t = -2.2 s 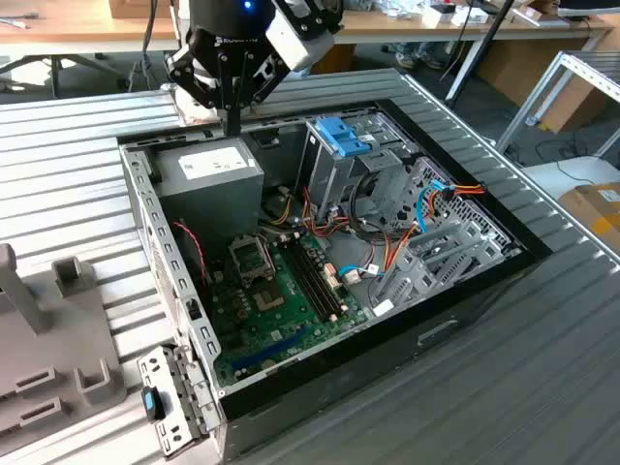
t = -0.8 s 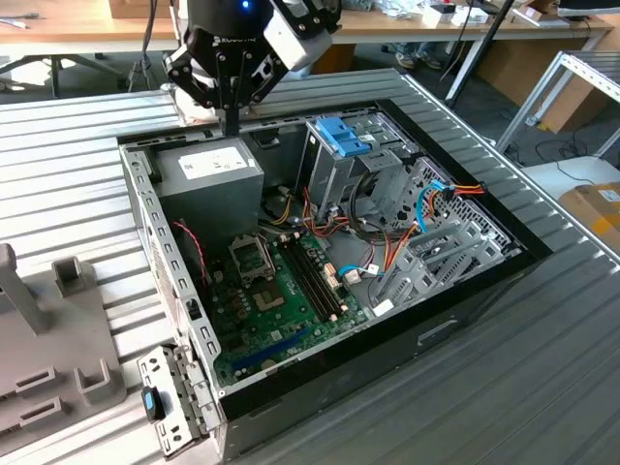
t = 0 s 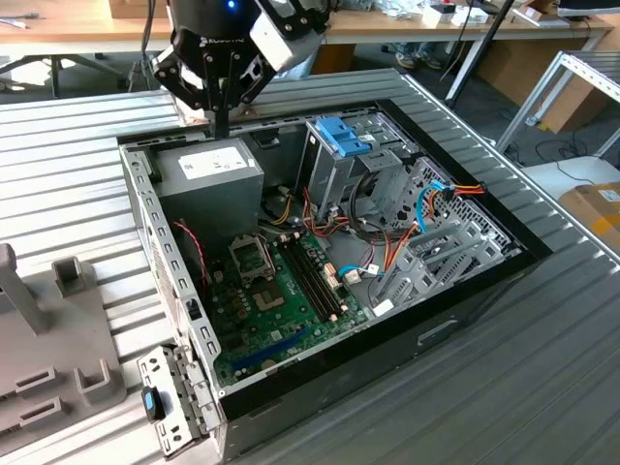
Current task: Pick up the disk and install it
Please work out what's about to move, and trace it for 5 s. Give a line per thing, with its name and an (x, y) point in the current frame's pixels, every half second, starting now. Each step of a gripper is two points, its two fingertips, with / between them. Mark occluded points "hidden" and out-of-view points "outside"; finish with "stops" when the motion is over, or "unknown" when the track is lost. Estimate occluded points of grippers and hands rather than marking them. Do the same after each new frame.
gripper: (227, 136)/(226, 136) (217, 138)/(216, 138) (208, 139)/(208, 139) (203, 140)/(203, 140) (199, 141)/(198, 141) (190, 142)/(190, 142) (180, 144)/(179, 144) (170, 146)/(169, 146) (157, 148)/(156, 148) (143, 150)/(142, 150) (132, 152)/(131, 152)

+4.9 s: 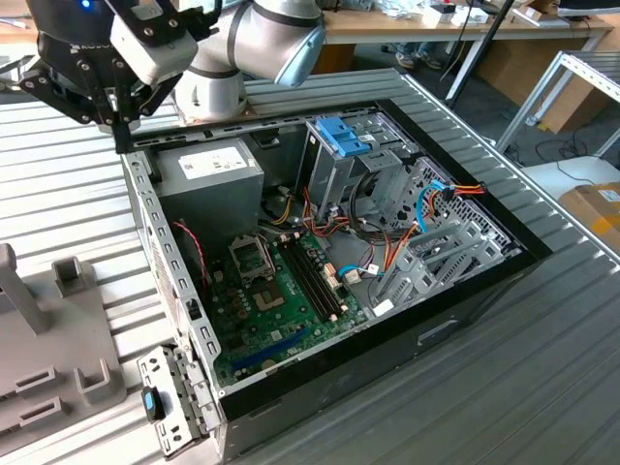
gripper: (134, 152)/(134, 152) (123, 154)/(123, 154) (111, 156)/(110, 156) (98, 158)/(97, 158) (83, 161)/(83, 161) (64, 164)/(63, 164) (50, 166)/(49, 167) (50, 167)/(49, 167) (44, 167)/(43, 167) (22, 170)/(21, 170) outside

